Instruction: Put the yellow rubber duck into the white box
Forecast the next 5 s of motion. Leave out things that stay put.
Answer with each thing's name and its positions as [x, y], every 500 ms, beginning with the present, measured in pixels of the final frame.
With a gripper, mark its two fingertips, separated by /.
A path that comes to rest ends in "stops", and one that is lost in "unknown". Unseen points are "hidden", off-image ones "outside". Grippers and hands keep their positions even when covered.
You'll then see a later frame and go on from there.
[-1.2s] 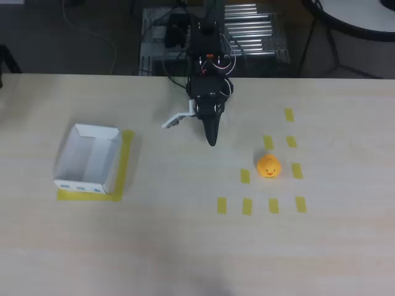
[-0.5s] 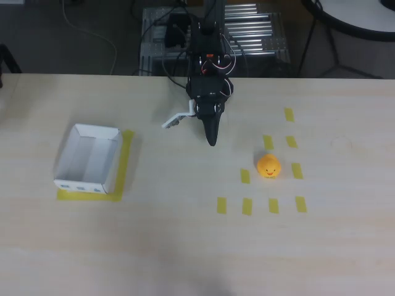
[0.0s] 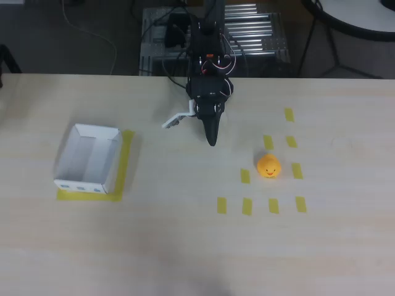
yellow rubber duck: [269, 166] [269, 166] [269, 166] [269, 166] [269, 166] [269, 166] [269, 166] [269, 167] [212, 140] [123, 111] [78, 142]
gripper: [213, 146]/[213, 146] [213, 146]/[213, 146] [213, 146]/[213, 146] [213, 144]/[213, 144] [233, 135]/[252, 147] [250, 144]/[289, 165] [258, 158]/[287, 174] [262, 165]/[268, 170] [250, 157]/[254, 160] [104, 104]/[101, 103] [77, 139]/[72, 140]

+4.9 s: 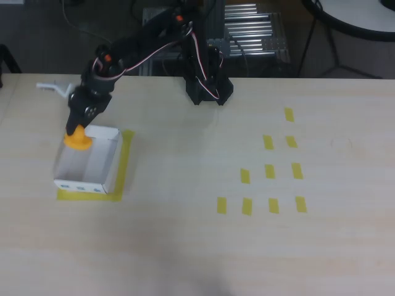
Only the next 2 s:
yellow rubber duck: [78, 139] [80, 153] [81, 162] stops
gripper: [77, 134]/[72, 135] [79, 148]/[72, 152] [95, 152]/[90, 157] [197, 127]/[197, 127] [212, 148]/[212, 148]

